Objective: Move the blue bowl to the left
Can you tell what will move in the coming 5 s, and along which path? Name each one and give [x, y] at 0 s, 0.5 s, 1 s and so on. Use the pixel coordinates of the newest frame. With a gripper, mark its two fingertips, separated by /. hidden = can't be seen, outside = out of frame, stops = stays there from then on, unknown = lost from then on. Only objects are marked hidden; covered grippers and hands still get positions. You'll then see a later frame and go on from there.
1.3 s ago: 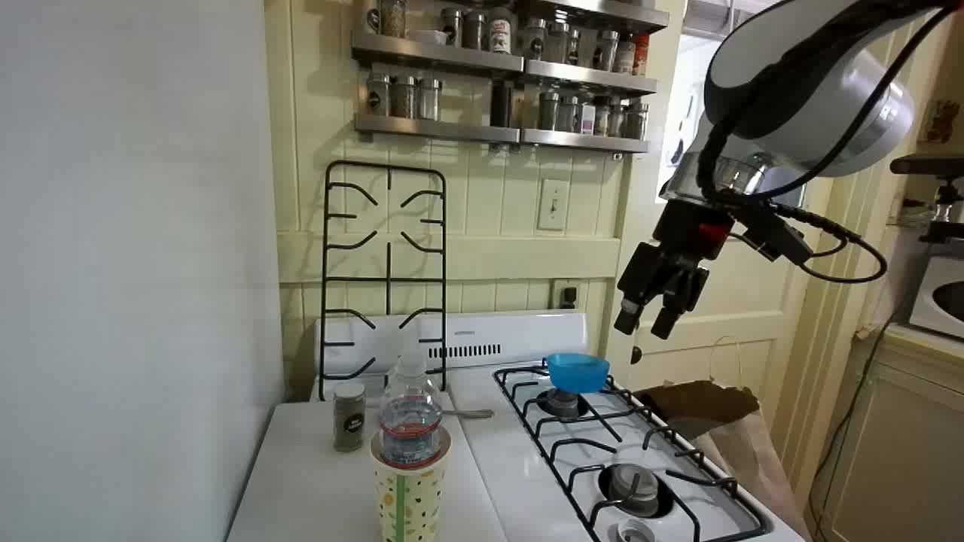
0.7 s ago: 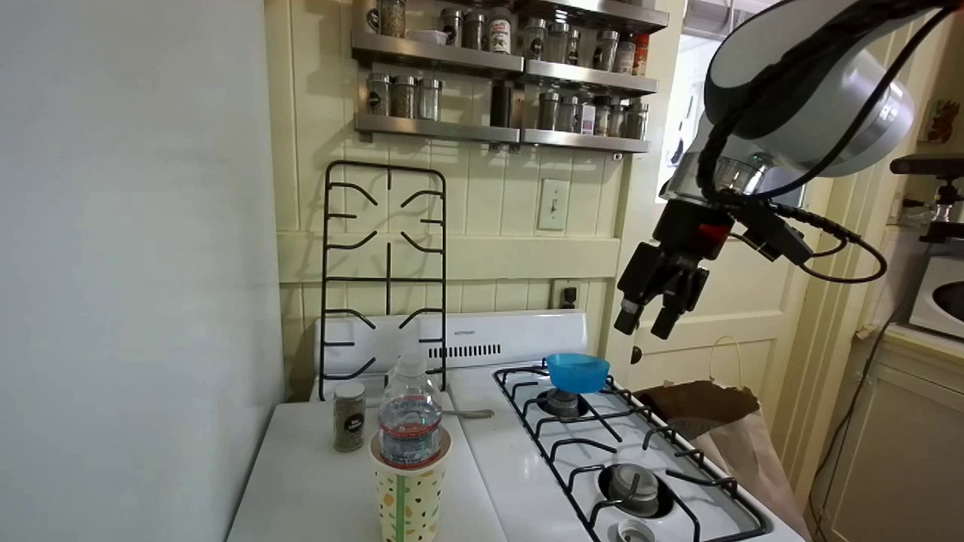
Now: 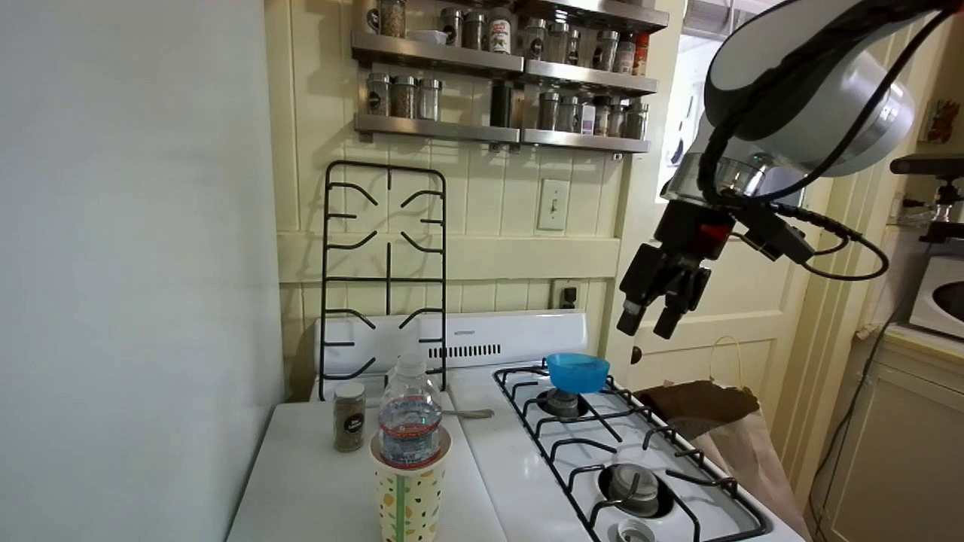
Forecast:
gripper: [659, 337]/[627, 335] [687, 337]/[665, 356] [670, 328]/[660, 353] [654, 318]/[645, 344] [626, 306]/[621, 334] [617, 314]/[616, 344] [600, 332]/[601, 361] [589, 334]/[590, 362] [581, 340]/[583, 368] [572, 364]/[573, 385] [566, 377]/[566, 381]

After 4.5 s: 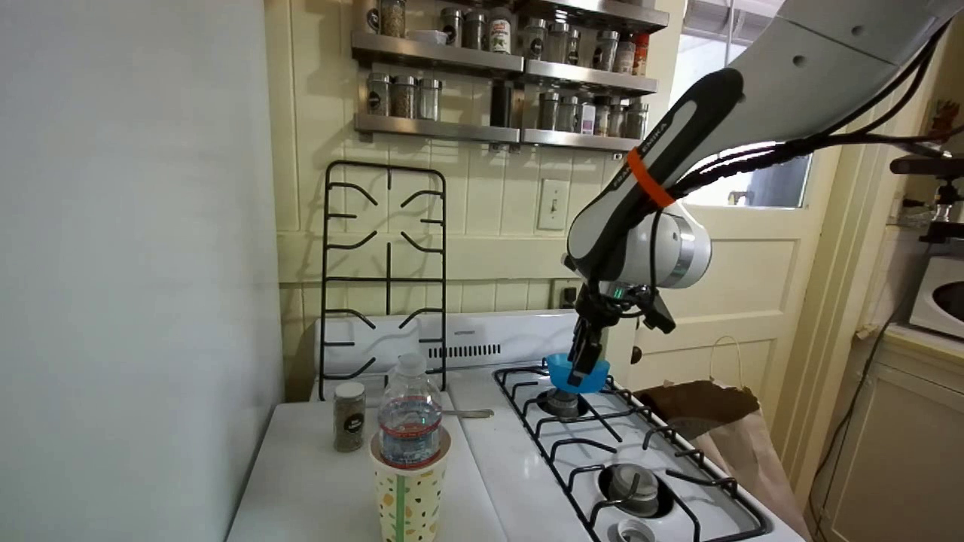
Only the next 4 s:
blue bowl: [577, 372] [576, 372] [536, 367] [494, 363] [477, 364] [422, 386] [366, 408] [398, 422] [429, 437]
clear plastic water bottle: [410, 417] [410, 417] [410, 417] [410, 417] [410, 417] [395, 422] [380, 426] [392, 422] [405, 417]
gripper: [572, 363]/[573, 385] [567, 376]/[567, 382] [560, 372]/[560, 373] [500, 378]/[501, 380] [491, 382]/[491, 383] [448, 403]/[449, 405] [388, 438]/[389, 440] [430, 439]/[431, 441] [439, 459]/[442, 465]

